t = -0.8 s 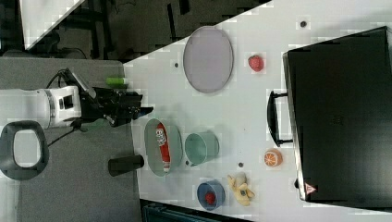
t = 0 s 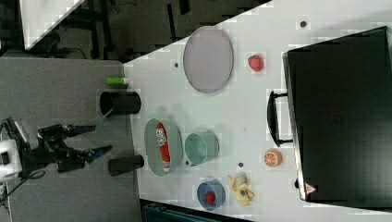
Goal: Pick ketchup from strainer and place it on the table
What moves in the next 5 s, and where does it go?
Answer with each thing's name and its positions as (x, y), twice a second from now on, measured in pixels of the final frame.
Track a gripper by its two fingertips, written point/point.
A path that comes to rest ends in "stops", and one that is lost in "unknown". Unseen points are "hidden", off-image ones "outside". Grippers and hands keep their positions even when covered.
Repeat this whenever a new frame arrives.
red ketchup bottle: (163, 147) (163, 147) (163, 147) (163, 147) (163, 147) (162, 147) (160, 147) (159, 147) (152, 140) (145, 132) (141, 123)
black robot gripper: (96, 128)/(111, 147) (106, 140)/(117, 152) (116, 152)/(123, 158) (130, 156)/(135, 157) (148, 150)/(155, 150) (158, 147)/(165, 147) (159, 147)/(165, 147) (160, 147)/(166, 147) (153, 140)/(159, 139) (147, 132)/(153, 131) (142, 123)/(149, 122)

